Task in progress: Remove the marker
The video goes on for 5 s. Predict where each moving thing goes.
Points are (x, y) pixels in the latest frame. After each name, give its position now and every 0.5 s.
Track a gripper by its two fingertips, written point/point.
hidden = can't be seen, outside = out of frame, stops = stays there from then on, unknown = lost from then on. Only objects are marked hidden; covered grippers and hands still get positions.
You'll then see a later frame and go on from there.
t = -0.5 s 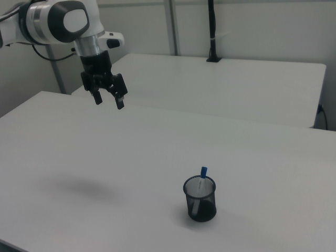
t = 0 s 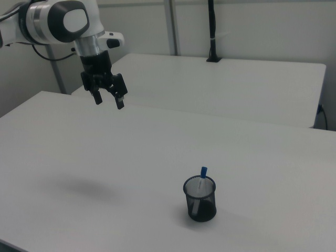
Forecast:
white marker with blue cap: (200, 191) (200, 191) (200, 191) (200, 191) (200, 190) (201, 181) (203, 172) (201, 165) (179, 173) (157, 181) (151, 186)
gripper: (121, 108)/(101, 104) (124, 109)/(104, 104) (164, 117)/(144, 110) (211, 146)/(185, 141) (212, 171)/(196, 168) (210, 175)/(202, 173) (212, 168)/(207, 167) (209, 143)/(204, 142) (179, 138)/(174, 137) (161, 158)/(156, 157) (163, 173)/(156, 171)

